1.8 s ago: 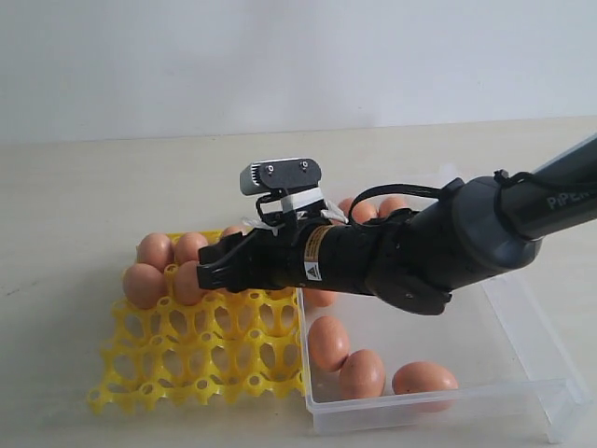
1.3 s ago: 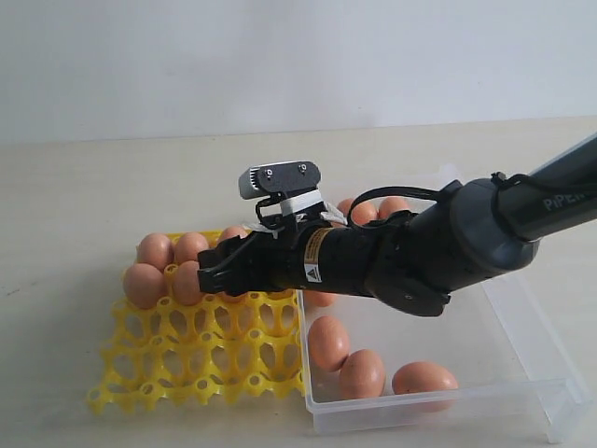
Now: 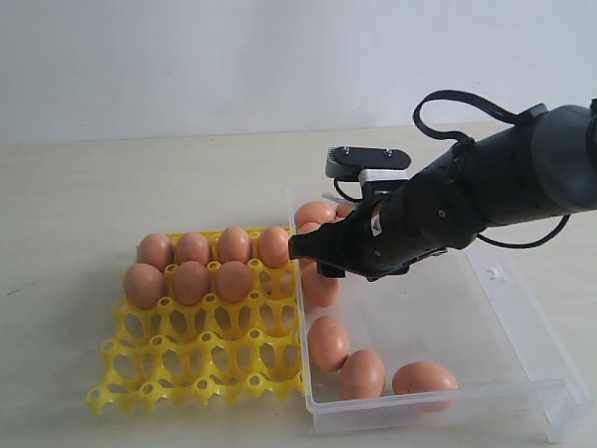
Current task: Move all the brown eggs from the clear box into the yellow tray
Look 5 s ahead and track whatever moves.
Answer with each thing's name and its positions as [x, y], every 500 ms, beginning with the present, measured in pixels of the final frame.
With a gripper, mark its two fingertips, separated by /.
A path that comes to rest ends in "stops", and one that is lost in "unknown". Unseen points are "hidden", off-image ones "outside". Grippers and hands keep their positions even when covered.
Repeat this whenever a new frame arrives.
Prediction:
robot's right gripper: [317, 264]/[359, 262] [308, 261]/[349, 261] [301, 256]/[342, 256] [305, 267]/[342, 270] [302, 268]/[339, 271] [307, 265]/[341, 267] [324, 243]/[335, 243] [308, 247]/[351, 239] [308, 261]/[349, 253] [301, 277]/[347, 267] [297, 282]/[341, 272]

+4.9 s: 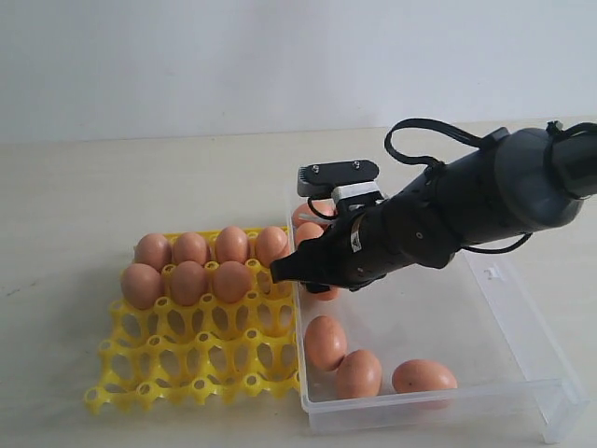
brown egg: [320, 280] hidden hidden [260, 245] [261, 245] [271, 278] stops
brown egg: [424, 383] [420, 383] [420, 383] [420, 383] [420, 383] [420, 383] [420, 383] [420, 383] [411, 360] [396, 322] [381, 284]
brown egg: [358, 376] [354, 377] [354, 377] [354, 377] [354, 377] [354, 377] [354, 377] [354, 377] [355, 380] [356, 384] [358, 388]
robot's right gripper: [300, 277]/[337, 269] [300, 273]/[337, 262] [241, 221]/[278, 212] [241, 264]/[275, 254] [242, 254]/[276, 247] [238, 254]/[280, 247] [284, 205]/[313, 198] [433, 364]/[470, 315] [399, 382]/[427, 334] [391, 405]/[417, 357] [394, 385]/[415, 344]

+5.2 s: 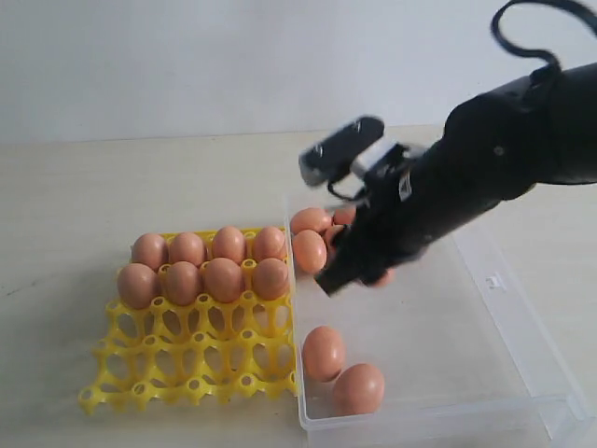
brown egg: [375, 269] [289, 283] [202, 298] [116, 313] [120, 316] [124, 320] [131, 317] [132, 316] [130, 315] [127, 313] [124, 311]
brown egg: [358, 390] [359, 391] [360, 392] [361, 393] [360, 392] [358, 391] [358, 391] [358, 391] [352, 392] [344, 393] [341, 398]
yellow egg tray: [199, 319] [199, 319] [199, 319] [199, 319] [200, 315] [200, 312] [201, 311] [201, 311] [197, 310] [192, 309] [188, 309]
clear plastic box: [420, 317] [420, 317] [420, 317] [420, 317] [420, 317] [420, 317] [420, 317] [420, 317] [417, 319] [413, 322] [409, 323]
robot's right gripper: [334, 271]/[366, 242] [179, 184]/[225, 170] [103, 281]/[144, 272] [91, 297]/[131, 287] [93, 298]/[132, 289] [91, 298]/[134, 288] [116, 177]/[130, 172] [350, 245]/[362, 239] [305, 326]/[354, 315] [295, 348]/[346, 341] [288, 341]/[333, 332]

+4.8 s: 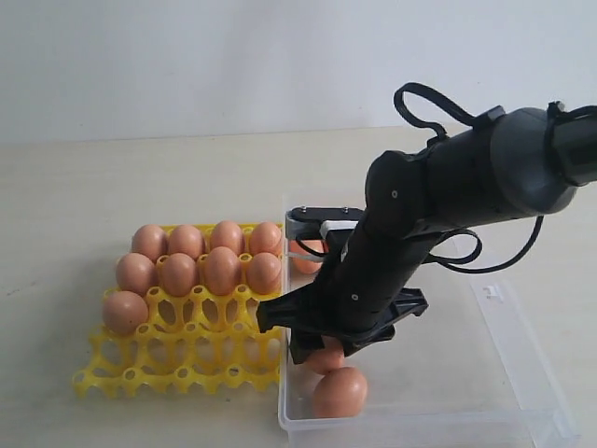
brown egg: [323, 351] [327, 341] [239, 189] [173, 279] [154, 287] [148, 290] [168, 302] [173, 305] stops
brown egg: [340, 394] [342, 404] [339, 410] stops
robot's right gripper: [291, 354]/[339, 348] [291, 334]/[328, 318] [208, 162]/[250, 162] [150, 254]/[186, 254] [123, 268]/[158, 262] [124, 267]/[159, 262] [124, 265]/[164, 259] [112, 226]/[148, 218] [259, 129]/[296, 132] [381, 248]/[415, 232] [380, 189]/[419, 188]

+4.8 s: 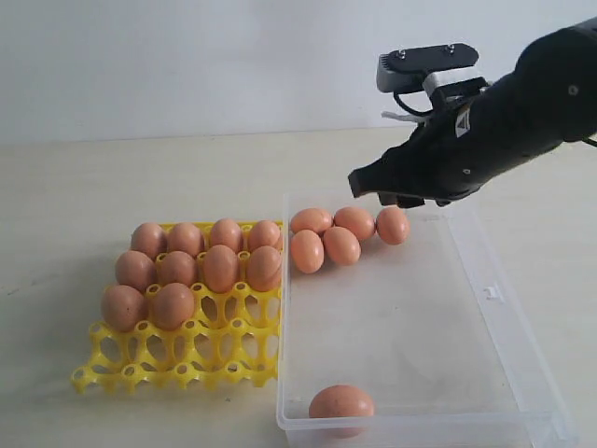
brown egg: [393, 225] [393, 225] [395, 201] [398, 177] [350, 172] [228, 215] [219, 271] [212, 271] [211, 273] [218, 304] [218, 304]
robot's right gripper: [379, 195]/[413, 188] [382, 197]/[426, 199] [372, 206]/[413, 208] [375, 218]/[409, 217] [331, 156]/[370, 154] [205, 221]/[242, 211] [200, 269]/[235, 259] [187, 266]/[221, 256] [188, 270]/[225, 259] [188, 249]/[228, 236] [357, 187]/[403, 181]

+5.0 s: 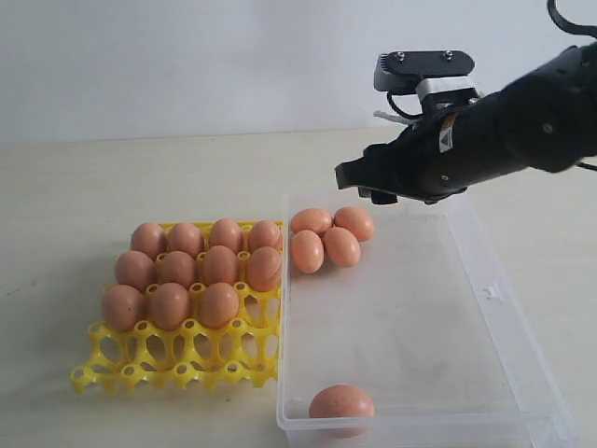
brown egg: [341, 246] [343, 248] [345, 246] [350, 241] [339, 231] [333, 229] hidden [262, 209] [219, 259] [244, 259] [250, 252]
brown egg: [341, 410] [341, 410] [342, 403] [342, 388] [336, 374] [332, 360] [333, 361] [334, 367] stops
clear plastic box: [409, 322] [409, 322] [408, 319] [406, 313] [396, 295] [393, 289] stops
robot's right gripper: [357, 187]/[403, 181] [328, 233]/[364, 216] [315, 248]/[347, 230] [332, 258]/[364, 238] [320, 252]/[355, 226] [317, 243]/[344, 223] [333, 245]/[364, 226] [275, 237]/[312, 213] [198, 289]/[235, 265] [227, 287]/[264, 268] [229, 277]/[266, 261]

